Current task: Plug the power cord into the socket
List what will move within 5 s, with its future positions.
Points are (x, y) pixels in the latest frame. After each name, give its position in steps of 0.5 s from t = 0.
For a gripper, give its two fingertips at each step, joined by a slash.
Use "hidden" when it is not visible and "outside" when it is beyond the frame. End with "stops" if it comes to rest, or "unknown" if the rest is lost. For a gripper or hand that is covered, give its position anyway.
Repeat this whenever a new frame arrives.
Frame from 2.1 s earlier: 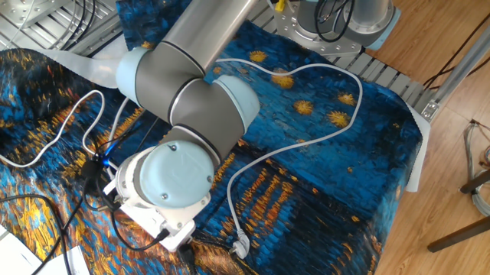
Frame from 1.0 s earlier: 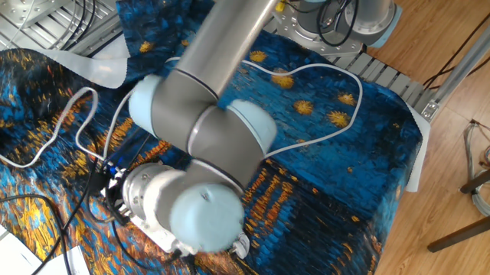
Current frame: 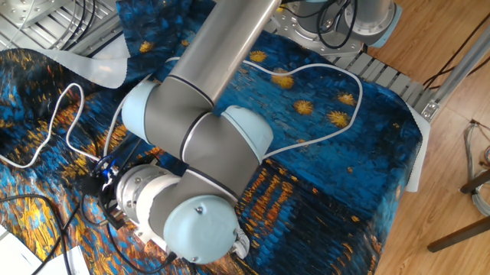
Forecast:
gripper: (116, 172)/(115, 173) (119, 174)/(118, 174) (122, 177)/(121, 178) (121, 179)/(121, 179) (122, 180)/(122, 181) (123, 181)/(122, 181) (124, 182)/(123, 182) (125, 182)/(125, 182) (126, 183)/(125, 184) stops

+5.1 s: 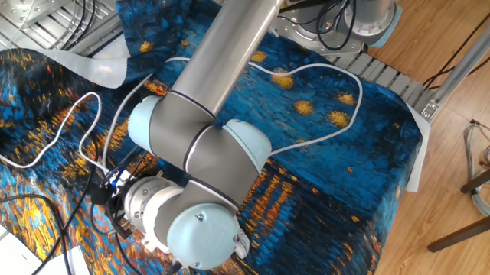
gripper: (127, 188)/(126, 188) (128, 191)/(127, 192) (125, 187)/(124, 188) (124, 188)/(123, 189) (128, 191)/(127, 192) (137, 187)/(120, 204) (127, 180)/(114, 195) (125, 182)/(113, 197) (130, 200)/(117, 215) (132, 191)/(120, 205) (130, 182)/(119, 195)

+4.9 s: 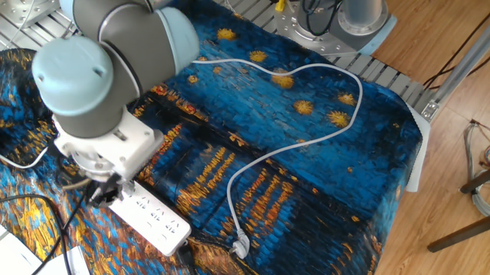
gripper: (131, 184)/(119, 197) (132, 184)/(122, 195) (132, 183)/(121, 194) (129, 182)/(121, 191) (130, 184)/(122, 192) (125, 189)/(125, 189) (129, 190)/(129, 191) (131, 191)/(130, 191) (140, 181)/(122, 204) (142, 177)/(123, 200) (135, 183)/(134, 184)

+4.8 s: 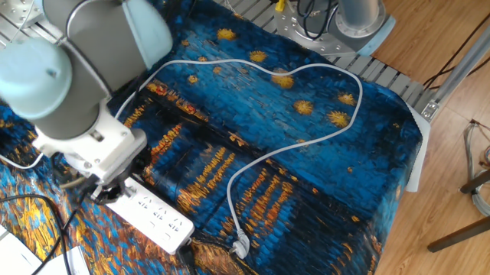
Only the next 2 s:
gripper: (138, 183)/(132, 189) (137, 189)/(137, 189) (127, 203)/(126, 203) (126, 211)/(125, 211) (116, 214)/(115, 214)

